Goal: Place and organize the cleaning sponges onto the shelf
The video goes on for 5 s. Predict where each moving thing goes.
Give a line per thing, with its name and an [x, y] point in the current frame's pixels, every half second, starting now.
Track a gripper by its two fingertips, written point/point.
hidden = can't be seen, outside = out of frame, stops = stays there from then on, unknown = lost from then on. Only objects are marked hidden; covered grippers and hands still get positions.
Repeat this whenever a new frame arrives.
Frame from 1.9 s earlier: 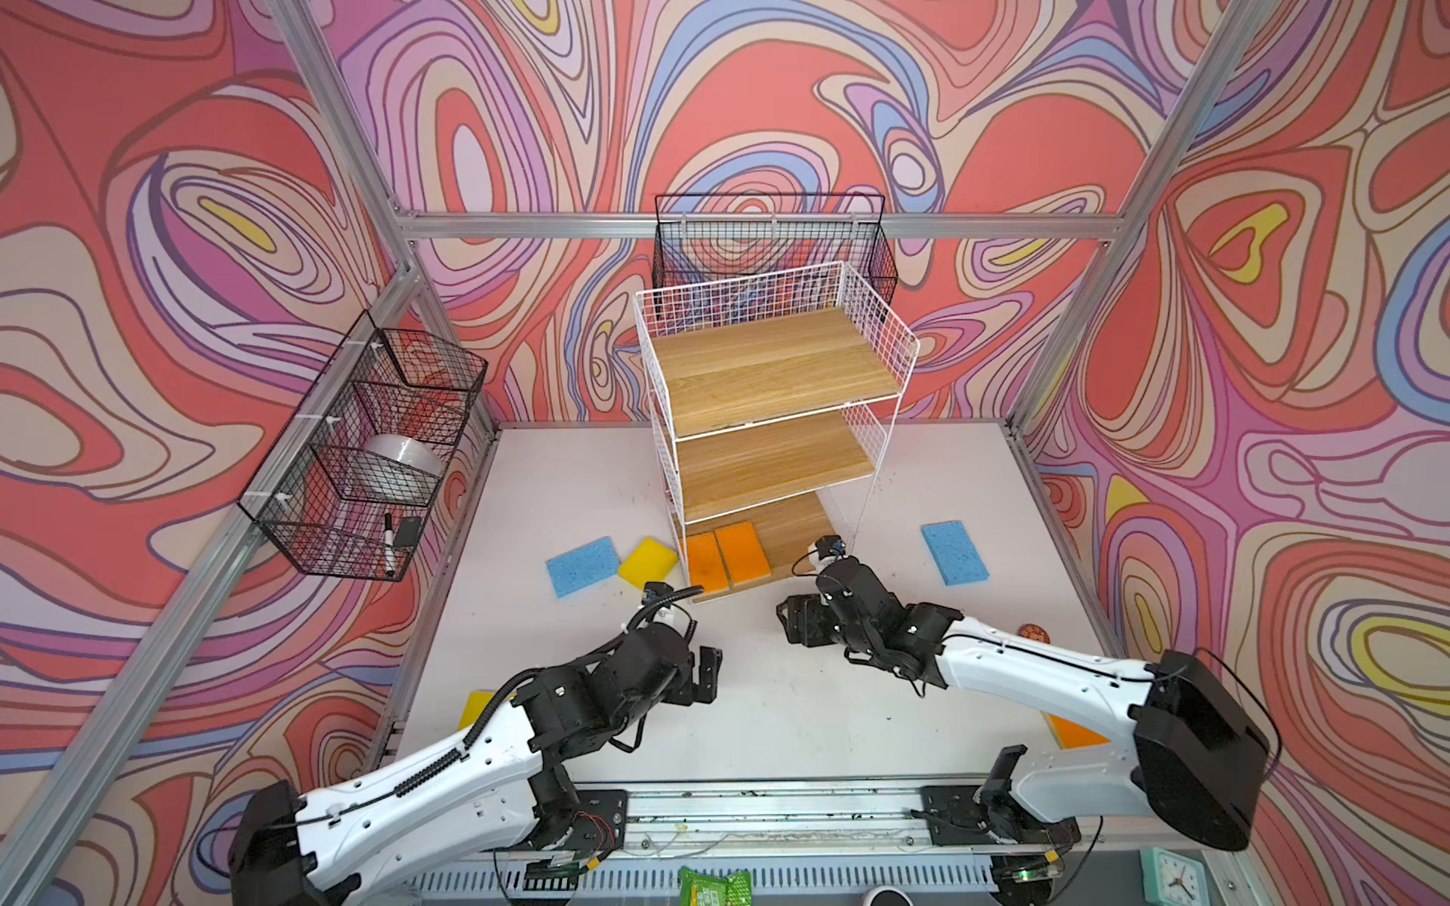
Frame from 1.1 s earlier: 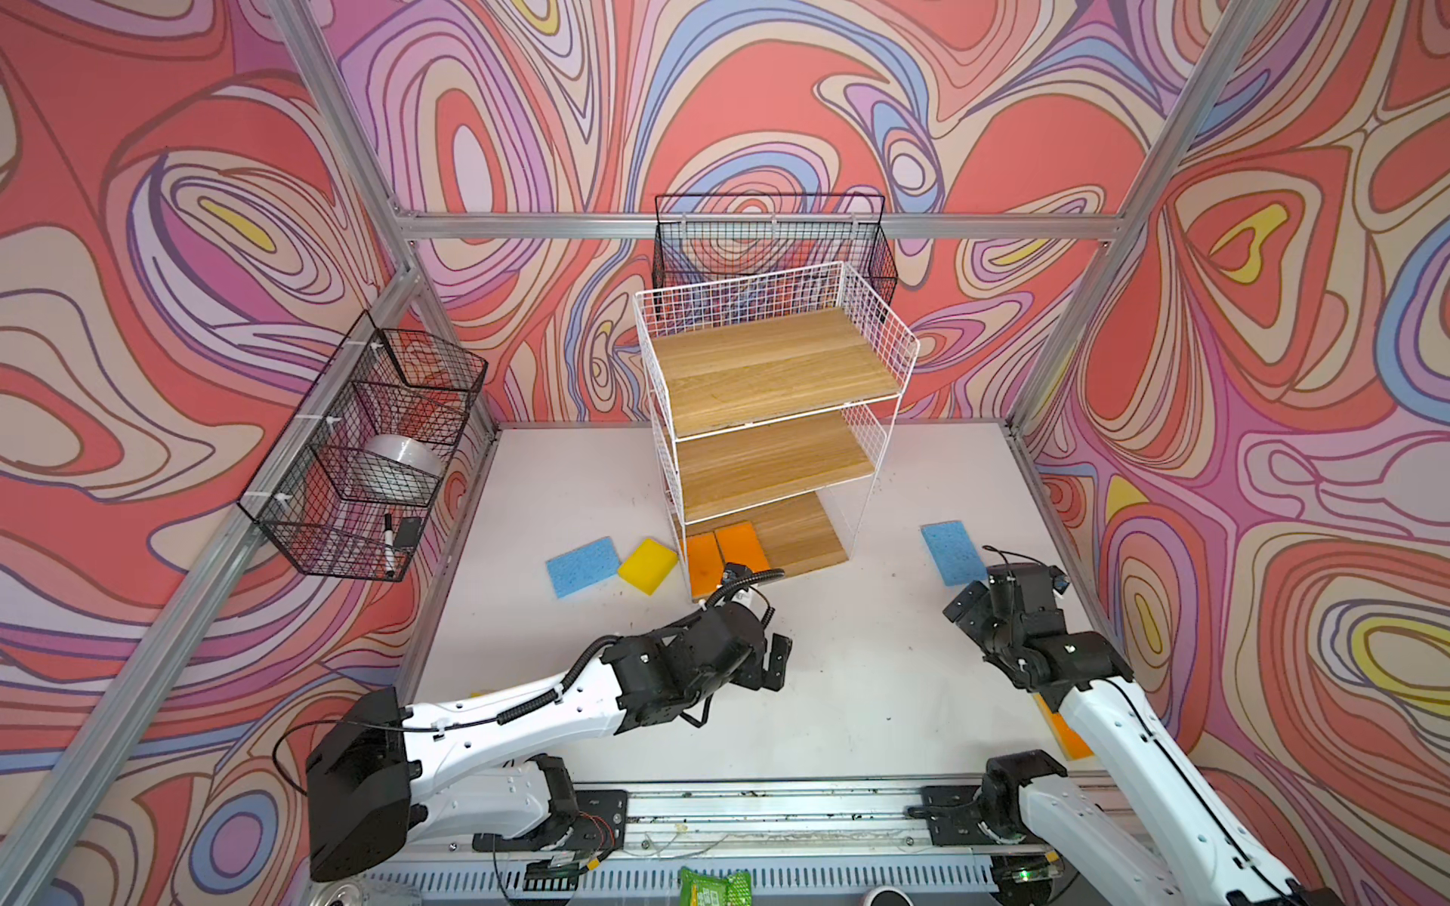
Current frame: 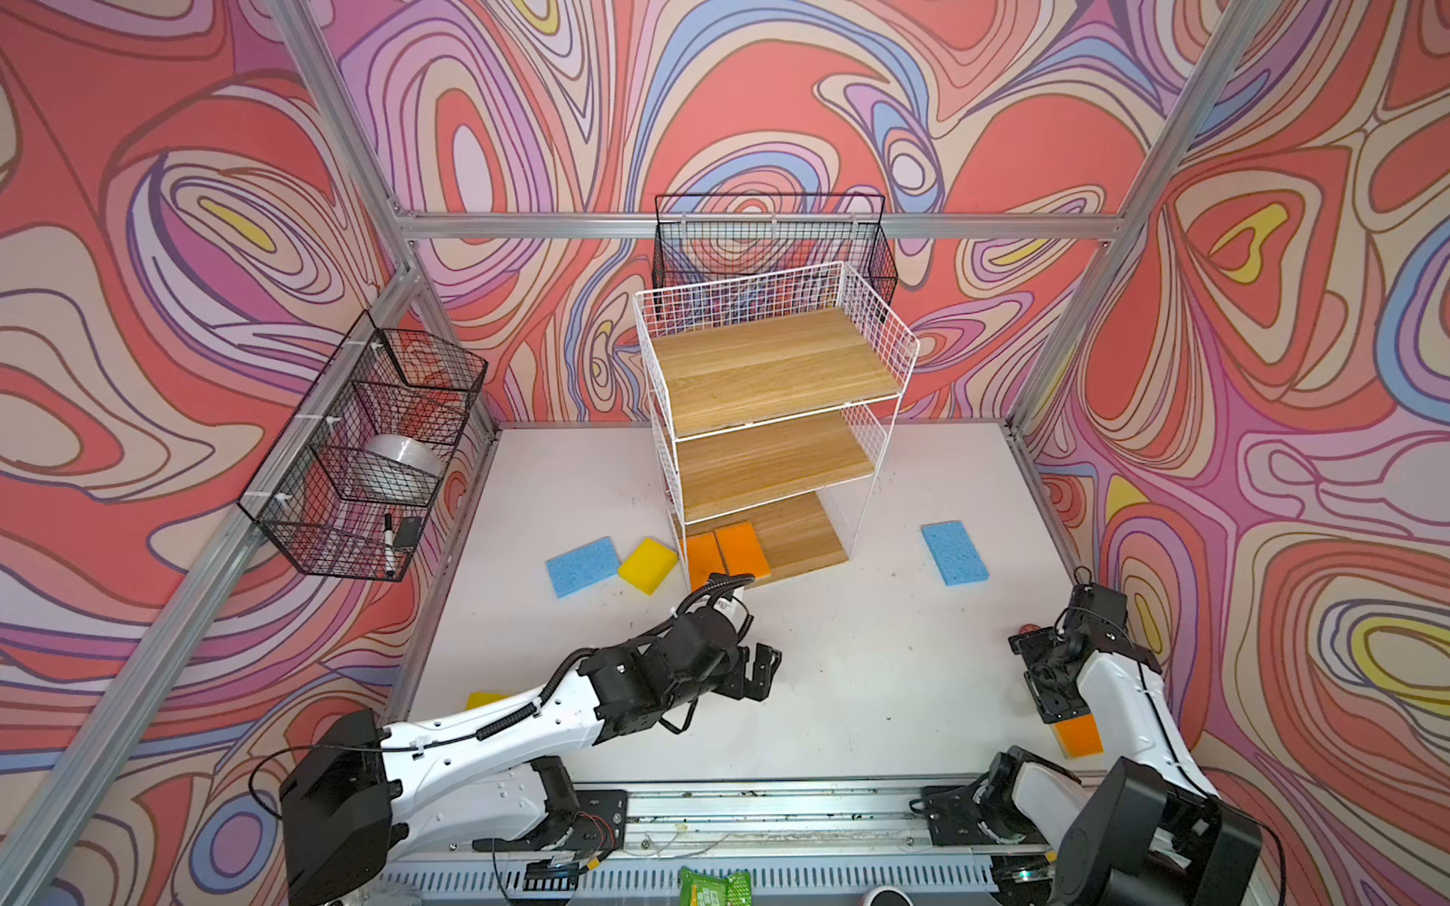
orange sponge: [1072, 725] [1091, 723] [1096, 723] [1098, 721] [1099, 717] [1101, 709] [1099, 704] [1099, 702] [1099, 700] [1083, 682] [1063, 661]
robot's left gripper: [726, 642]/[780, 657] [723, 642]/[777, 657] [712, 645]/[766, 659] [706, 640]/[760, 650] [707, 641]/[761, 652] [705, 643]/[759, 654] [700, 642]/[753, 653] stops
robot's right gripper: [1021, 655]/[1041, 702] [1021, 666]/[1033, 694] [1021, 674]/[1022, 678] [1025, 668]/[1025, 668] [1052, 637]/[1069, 679] [1091, 659]/[1102, 700] [1092, 666]/[1103, 703] [1089, 678]/[1097, 703] [1094, 696]/[1094, 696] [1066, 654]/[1066, 654] [1057, 638]/[1057, 638]

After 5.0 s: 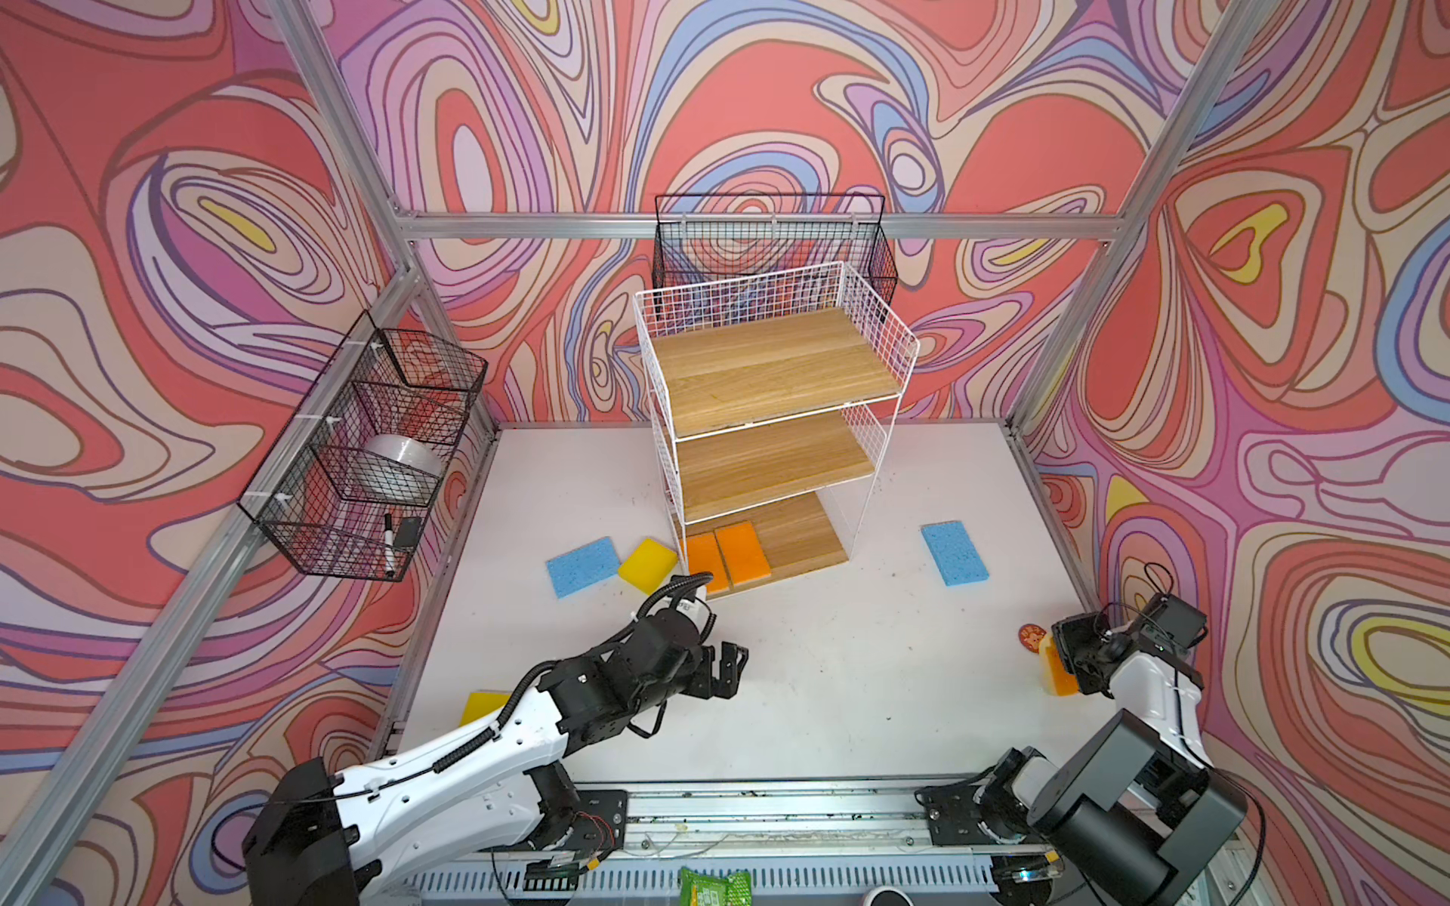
orange sponge: [1063, 661] [1025, 631] [976, 605] [922, 596] [861, 614] [836, 621] stops
robot's left gripper: [693, 644]/[746, 654] [681, 633]/[736, 640] [677, 628]/[732, 634] [666, 623]/[721, 627] [656, 639]/[710, 641] [655, 638]/[710, 639] [655, 638]/[710, 639] [655, 637]/[710, 639] [655, 637]/[709, 638] [649, 647]/[703, 648] [646, 649]/[701, 650]
robot's right gripper: [1057, 639]/[1057, 639] [1041, 615]/[1041, 615] [1018, 602]/[1018, 602] [880, 593]/[880, 593] [800, 623]/[822, 624] [810, 611]/[810, 611] [830, 651]/[830, 651] [853, 663]/[853, 663] [870, 641]/[870, 641] [866, 613]/[866, 613] [854, 603]/[854, 603]

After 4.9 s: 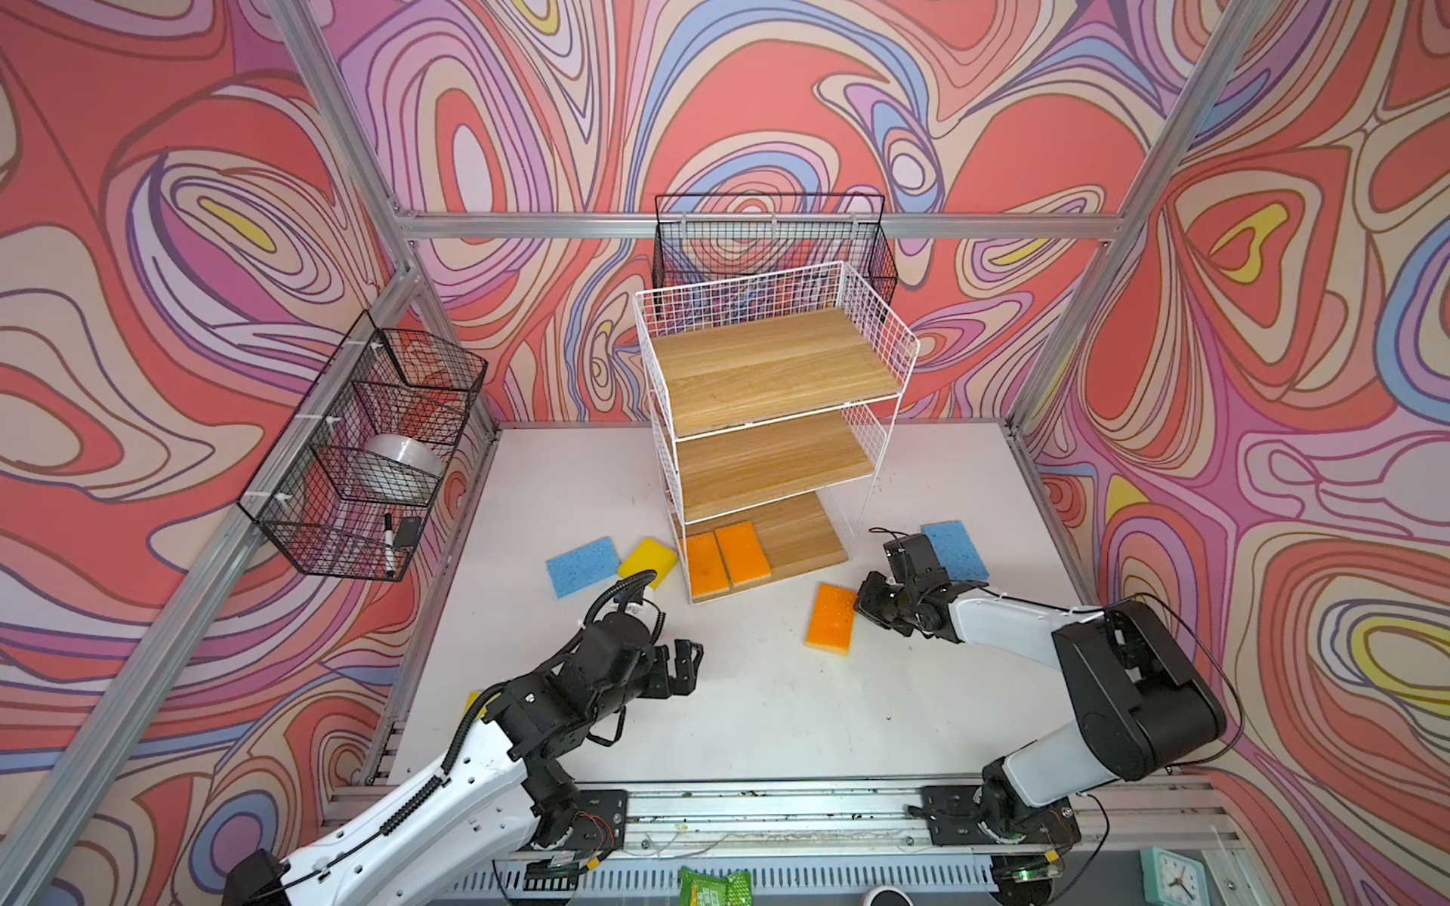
orange sponge: [831, 616] [829, 617] [826, 618] [825, 618] [823, 617] [824, 609] [805, 611] [788, 570] [785, 559] [782, 545] [782, 535]
robot's right gripper: [859, 603]/[859, 603] [845, 594]/[859, 601] [848, 609]/[862, 615] [844, 639]/[858, 645] [843, 641]/[845, 642] [845, 635]/[845, 635] [826, 637]/[826, 637] [808, 593]/[808, 593] [805, 573]/[805, 573] [802, 571]/[802, 571] [801, 557]/[801, 557]

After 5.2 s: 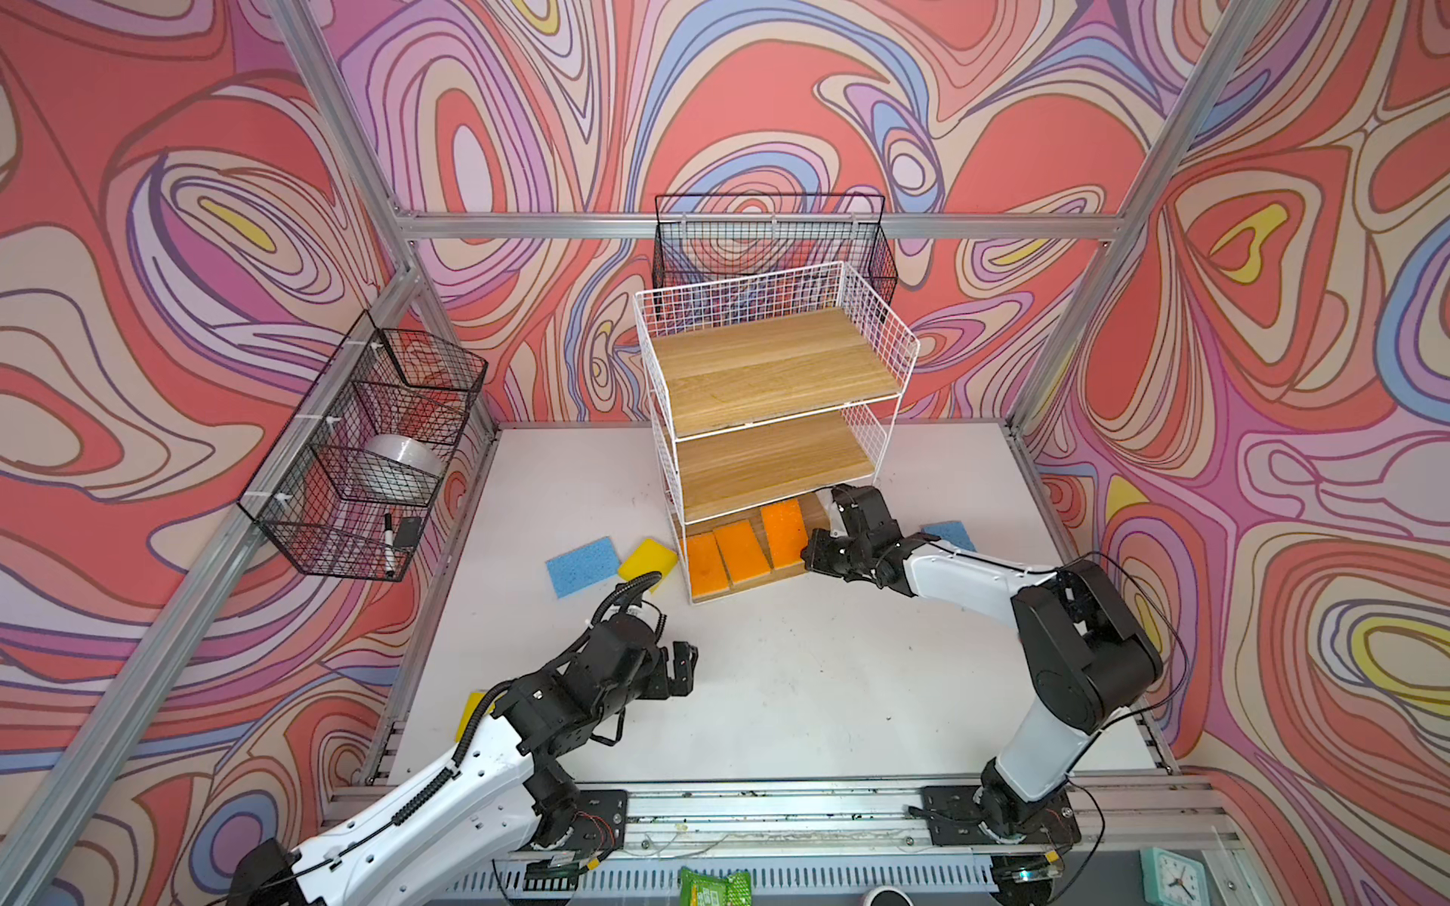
robot's left gripper: [640, 653]/[696, 652] [640, 653]/[696, 653] [640, 653]/[696, 653] [641, 651]/[697, 651] [645, 642]/[701, 642] [644, 639]/[700, 638] [627, 647]/[683, 642] [602, 629]/[655, 616] [600, 584]/[628, 572] [614, 561]/[639, 549] [622, 565]/[644, 556]
robot's right gripper: [802, 554]/[802, 554] [799, 556]/[799, 556] [794, 558]/[794, 558] [795, 559]/[795, 559] [789, 557]/[801, 560] [787, 552]/[808, 557] [791, 557]/[813, 561] [811, 576]/[833, 577] [815, 594]/[836, 594] stops

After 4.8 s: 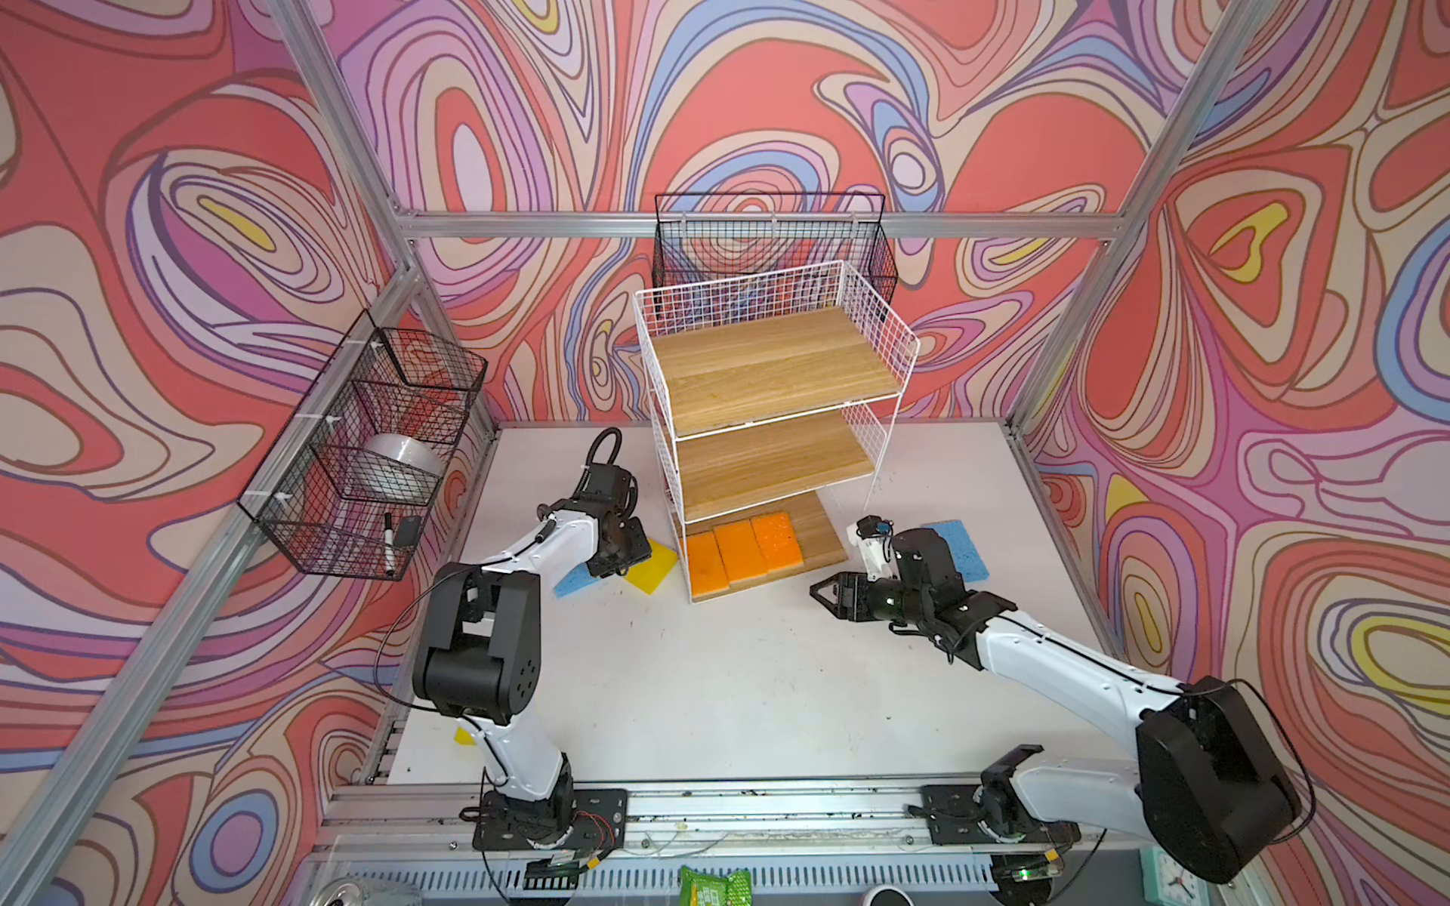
yellow sponge: [648, 564] [649, 566] [650, 569] [655, 591] [659, 609] hidden hidden [659, 609] stops
robot's left gripper: [621, 562]/[643, 552] [625, 564]/[643, 557] [633, 563]/[634, 563] [619, 582]/[619, 582] [649, 660]/[650, 659] [688, 659]/[689, 658] [688, 662]/[721, 641] [676, 660]/[716, 642] [627, 638]/[645, 628] [619, 628]/[636, 617] [628, 618]/[644, 608]
robot's right gripper: [811, 591]/[831, 591] [811, 592]/[831, 593] [812, 592]/[831, 593] [818, 585]/[838, 584] [831, 600]/[849, 605] [839, 606]/[858, 612] [836, 619]/[856, 624] [804, 641]/[823, 642] [785, 639]/[805, 639] stops

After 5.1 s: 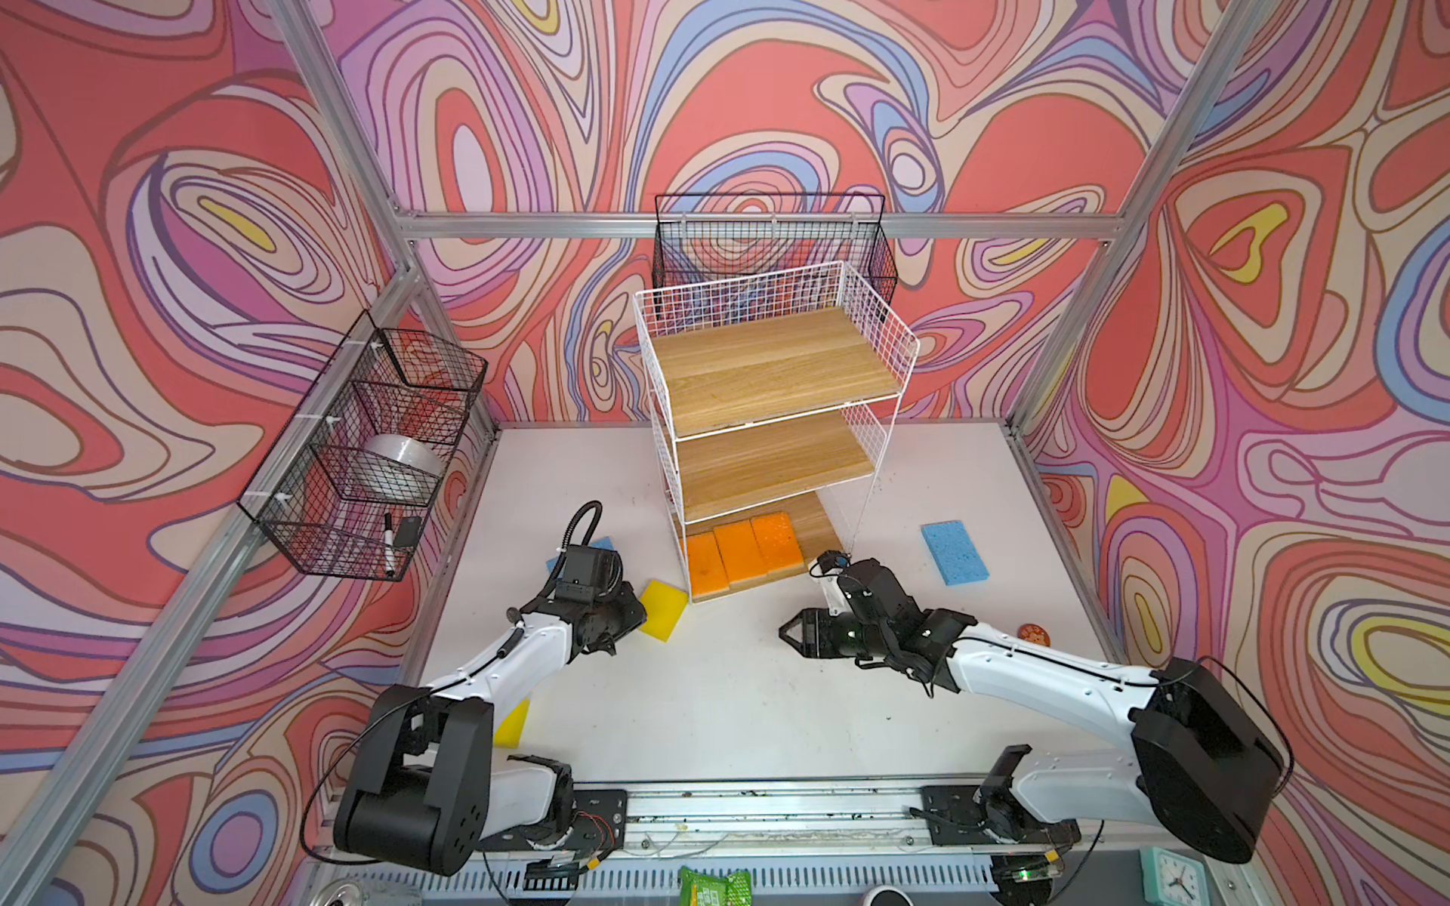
yellow sponge: [661, 609] [661, 625] [674, 648] [701, 653] [727, 646] [727, 646] [729, 646] [739, 646] [741, 646] [746, 642] [757, 628]
robot's left gripper: [630, 619]/[644, 609] [638, 623]/[639, 623] [647, 654]/[647, 654] [677, 676]/[678, 676] [696, 644]/[720, 626] [685, 646]/[686, 645] [694, 649]/[695, 648] [716, 664]/[717, 664] [716, 664]/[717, 663] [716, 661]/[716, 660] [685, 650]/[710, 638]
robot's right gripper: [780, 633]/[800, 633] [781, 636]/[801, 636] [776, 639]/[796, 639] [767, 632]/[786, 633] [763, 637]/[781, 639] [757, 655]/[771, 656] [758, 655]/[770, 657] [759, 662]/[771, 663] [757, 669]/[770, 670] [763, 666]/[763, 666] [774, 651]/[774, 651]

